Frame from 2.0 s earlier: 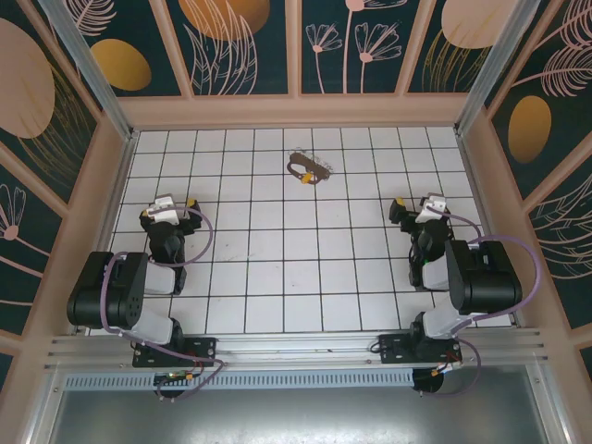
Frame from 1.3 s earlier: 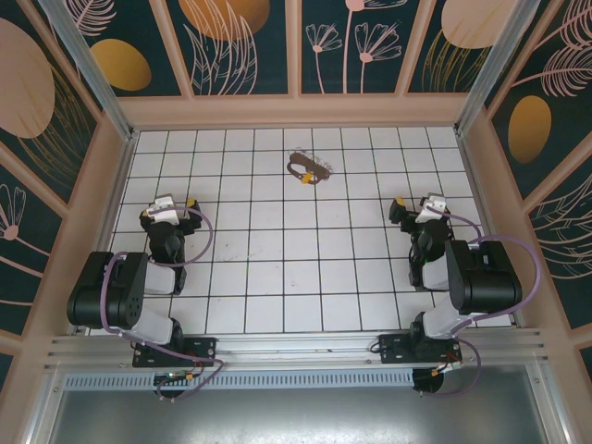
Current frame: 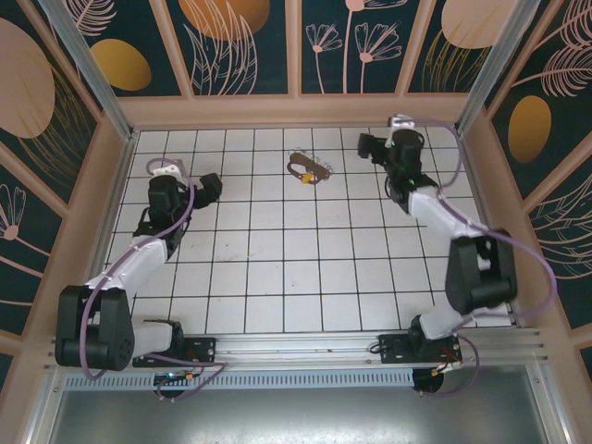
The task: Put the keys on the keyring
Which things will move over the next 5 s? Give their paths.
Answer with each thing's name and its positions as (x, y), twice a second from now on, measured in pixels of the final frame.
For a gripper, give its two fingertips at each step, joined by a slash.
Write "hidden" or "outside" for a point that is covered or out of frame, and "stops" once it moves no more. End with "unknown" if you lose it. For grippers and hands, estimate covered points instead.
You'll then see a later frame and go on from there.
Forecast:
metal key holder plate with rings: (309, 166) (309, 166) (309, 167) (309, 167) (311, 175) (313, 195) (313, 224) (312, 229) stops
key with yellow tag: (308, 178) (308, 178) (308, 178) (307, 178) (306, 180) (305, 195) (304, 220) (304, 225) stops
robot's left gripper: (186, 187)/(214, 177) (215, 196)/(242, 190) (226, 199)/(253, 194) (224, 198)/(251, 193) (223, 197)/(246, 193) (221, 203)/(242, 200) (232, 214)/(253, 212) (256, 212)/(277, 213) (257, 213)/(279, 214) (253, 214)/(275, 216) (251, 216)/(271, 217)
robot's right gripper: (368, 136)/(401, 139) (324, 144)/(346, 142) (320, 156)/(335, 153) (320, 165)/(333, 162) (322, 171)/(327, 169) (326, 217)/(328, 216) (317, 239)/(324, 237) (327, 224)/(337, 222) (325, 229)/(334, 227) (324, 225)/(324, 225) (322, 208)/(322, 207)

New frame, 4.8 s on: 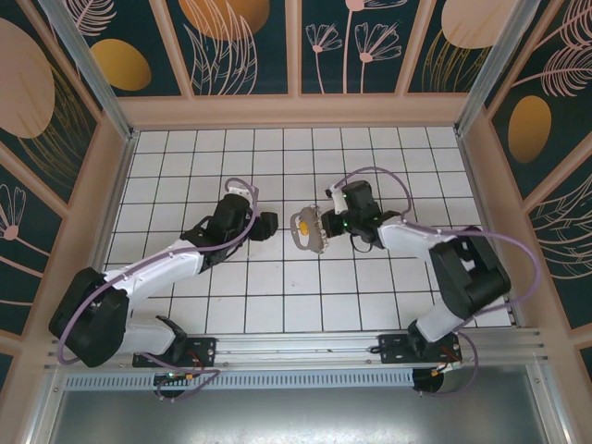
metal key holder plate with rings: (310, 229) (310, 229) (309, 228) (311, 230) (311, 236) (296, 244) (293, 267) (299, 280) stops
key with yellow tag: (303, 227) (303, 227) (302, 226) (303, 228) (316, 223) hidden (326, 226) stops
robot's left gripper: (252, 216)/(273, 217) (250, 215)/(271, 217) (250, 215)/(271, 217) (250, 216)/(271, 218) (248, 217)/(268, 219) (258, 214)/(273, 220) (244, 215)/(262, 219) (250, 221)/(268, 225) (267, 243)/(282, 248) (285, 258)/(295, 262) (289, 264)/(296, 266)
robot's right gripper: (324, 220)/(324, 220) (315, 214)/(328, 209) (315, 219)/(324, 216) (318, 221)/(319, 221) (312, 216)/(313, 216) (302, 230)/(302, 229) (290, 251)/(290, 251) (306, 272)/(314, 268) (327, 267)/(337, 266) (326, 275)/(335, 276) (325, 275)/(333, 275)

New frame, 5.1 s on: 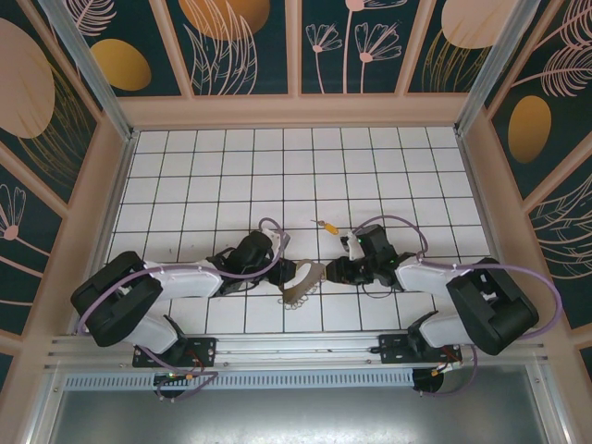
robot's right gripper: (325, 274)/(332, 275) (321, 269)/(328, 270) (322, 264)/(329, 264) (325, 265)/(333, 265) (326, 273)/(333, 274) (326, 270)/(333, 272) (326, 272)/(333, 275) (325, 271)/(331, 275) (324, 270)/(330, 274) (323, 269)/(329, 273) (326, 259)/(331, 263)

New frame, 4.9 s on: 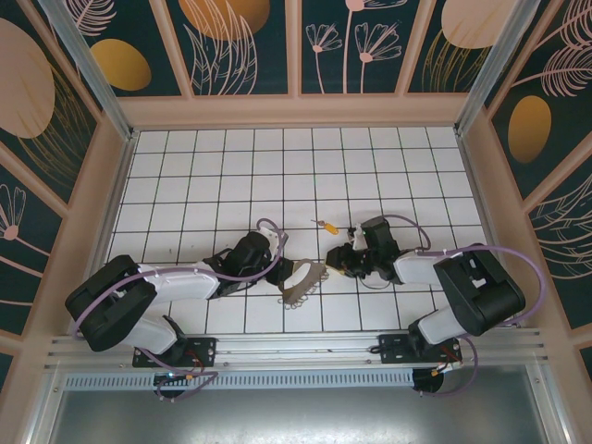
metal key holder plate with rings: (302, 282) (302, 282) (302, 278) (304, 270) (306, 262) (304, 267) (301, 273) (303, 271) (308, 268) (306, 268) (301, 274)
robot's left gripper: (287, 263)/(293, 265) (287, 262)/(293, 265) (286, 261)/(291, 263) (285, 260)/(291, 262) (276, 248)/(282, 252) (262, 238)/(275, 256) (281, 247)/(285, 266) (293, 251)/(294, 263) (298, 257)/(298, 257) stops
robot's right gripper: (325, 261)/(330, 264) (326, 259)/(331, 262) (325, 261)/(329, 262) (327, 261)/(327, 261) (318, 244)/(318, 243) (308, 250)/(308, 249) (303, 254)/(303, 254) stops

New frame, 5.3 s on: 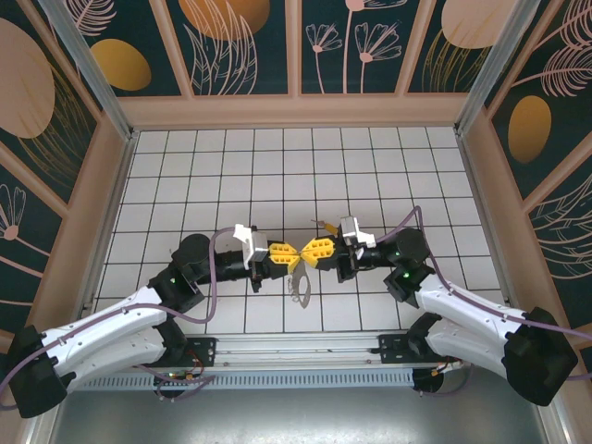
robot's left gripper: (299, 254)/(299, 257) (299, 253)/(300, 255) (297, 253)/(297, 253) (298, 257)/(298, 257) (297, 265)/(297, 265) (295, 264)/(296, 266) (289, 258)/(292, 270) (295, 255)/(297, 268) (301, 263)/(301, 263) (297, 255)/(297, 255) (294, 266)/(294, 266)
robot's right gripper: (303, 253)/(303, 253) (303, 253)/(303, 253) (309, 256)/(311, 239) (302, 260)/(305, 249) (301, 266)/(303, 256) (300, 265)/(300, 265) (303, 264)/(303, 263) (304, 263)/(304, 262) (305, 263)/(305, 263) (302, 257)/(305, 246) (300, 269)/(303, 260)

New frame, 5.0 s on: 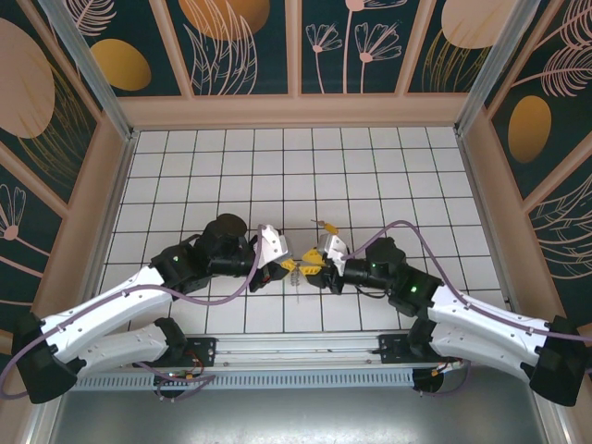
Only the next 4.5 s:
metal key holder plate with rings: (295, 278) (295, 282) (292, 282) (291, 290) (298, 288) (297, 287) (296, 286) (295, 285) stops
robot's right gripper: (300, 268)/(303, 259) (295, 271)/(297, 265) (297, 268)/(297, 268) (297, 270)/(297, 270) (300, 271)/(300, 271) (300, 271)/(300, 269) (296, 269)/(299, 255) stops

